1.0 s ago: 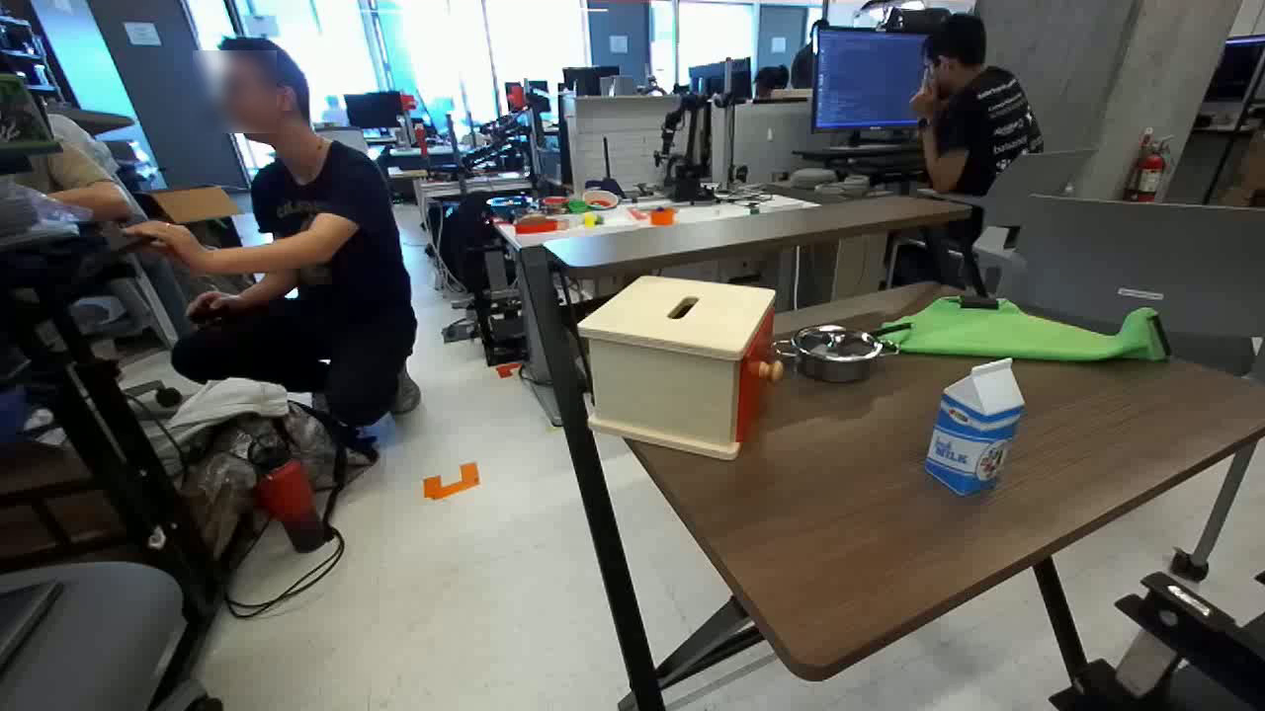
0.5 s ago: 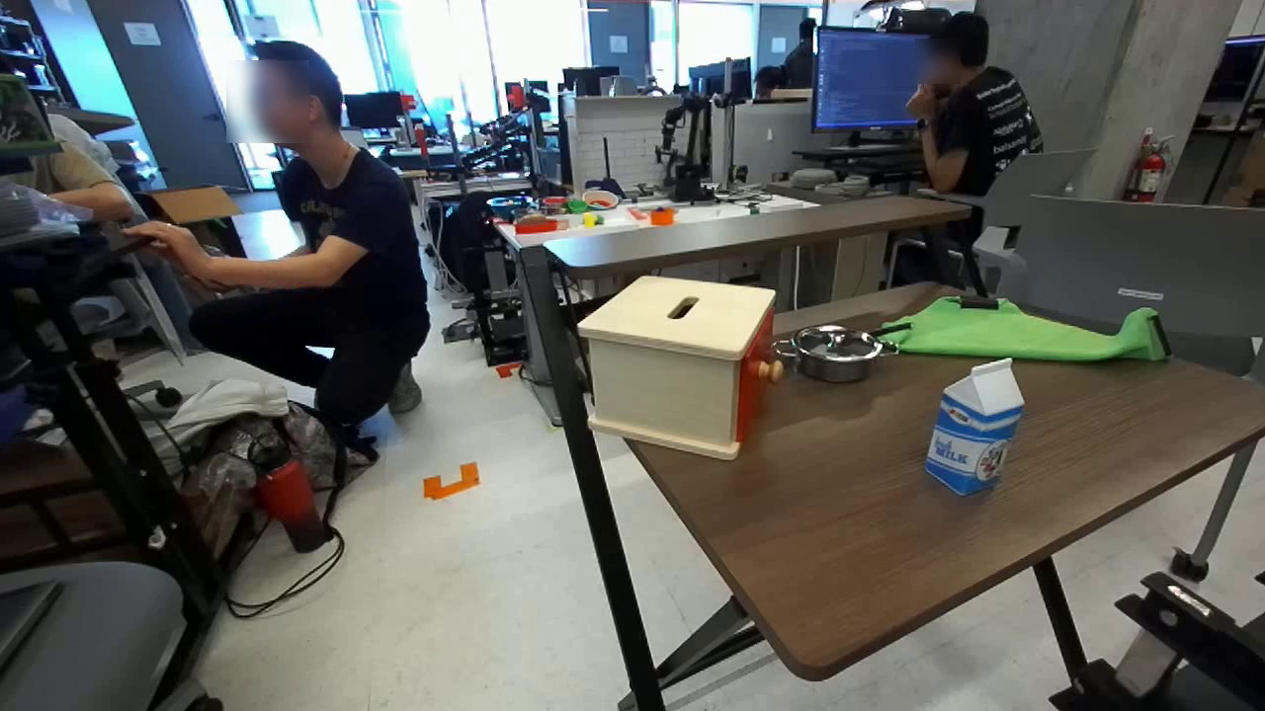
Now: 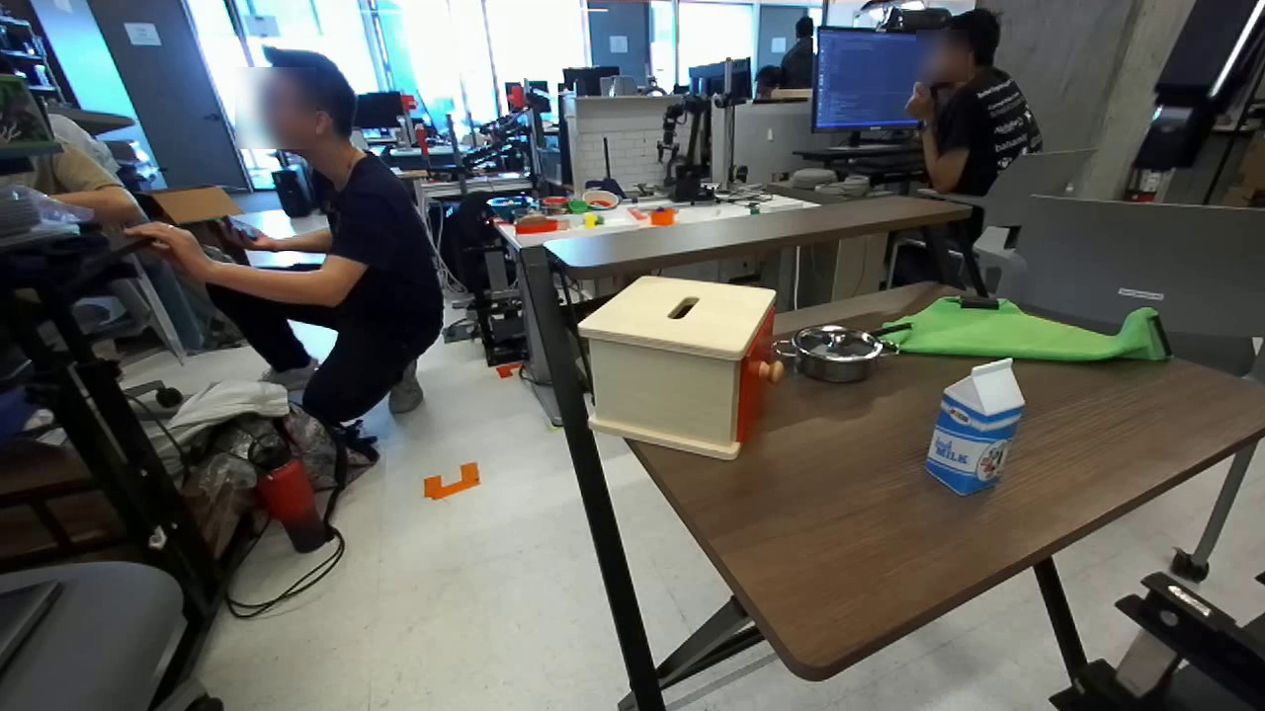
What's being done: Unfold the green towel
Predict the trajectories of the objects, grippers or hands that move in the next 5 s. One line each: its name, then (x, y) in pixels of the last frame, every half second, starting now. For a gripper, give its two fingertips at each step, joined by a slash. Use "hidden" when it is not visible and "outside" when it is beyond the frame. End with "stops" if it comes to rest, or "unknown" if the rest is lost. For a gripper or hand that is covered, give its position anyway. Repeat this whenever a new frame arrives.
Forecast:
gripper: (1175, 167)/(1156, 170) (1028, 212)/(1021, 238) (986, 232)/(970, 259) (973, 245)/(956, 270) (975, 263)/(959, 285) (968, 271)/(964, 289) (975, 284)/(975, 301) (976, 298)/(977, 310) stops

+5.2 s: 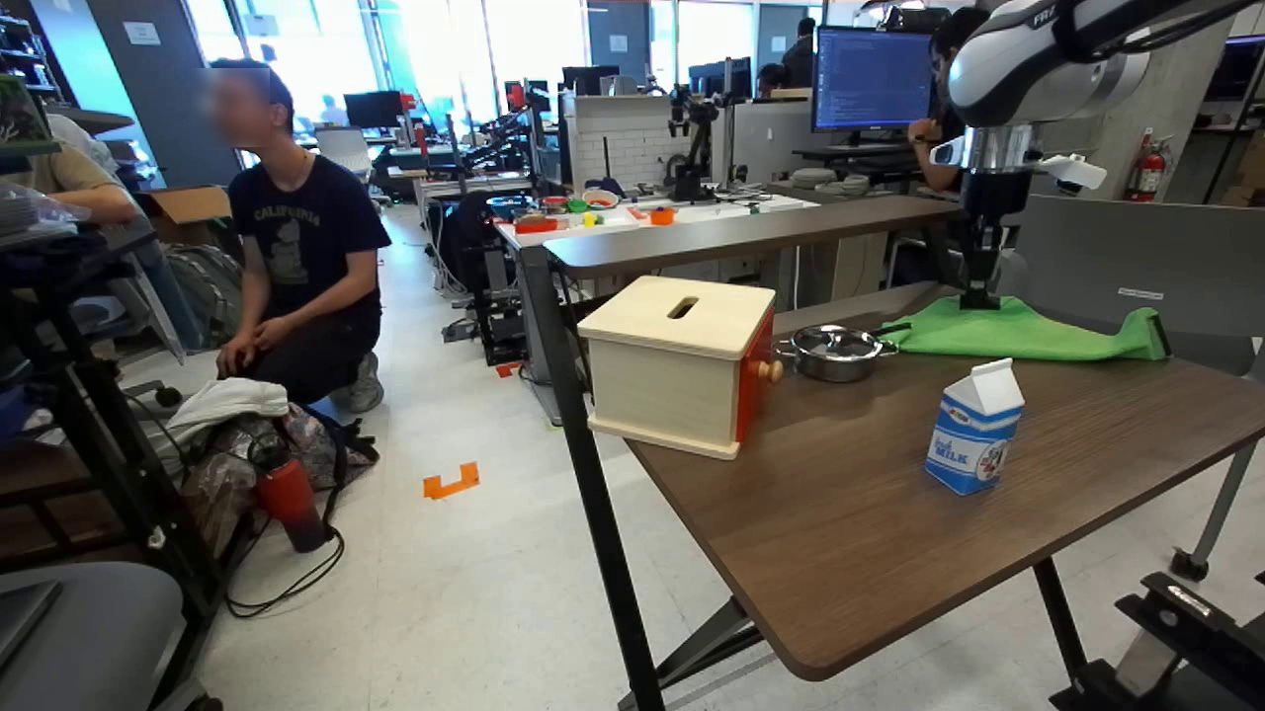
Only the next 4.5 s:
green towel: (1014, 332) (1008, 329) (1004, 326) (993, 320) (990, 315) (1002, 313) (1022, 319) (1044, 334) (1069, 364) (1077, 389)
gripper: (974, 304)/(974, 304) (968, 295)/(968, 296) (972, 290)/(972, 291) (950, 279)/(950, 280) (958, 269)/(957, 269) (991, 265)/(991, 266) (1039, 276)/(1039, 276) (1107, 301)/(1107, 302) (1165, 337)/(1164, 343) (1206, 321)/(1183, 353)

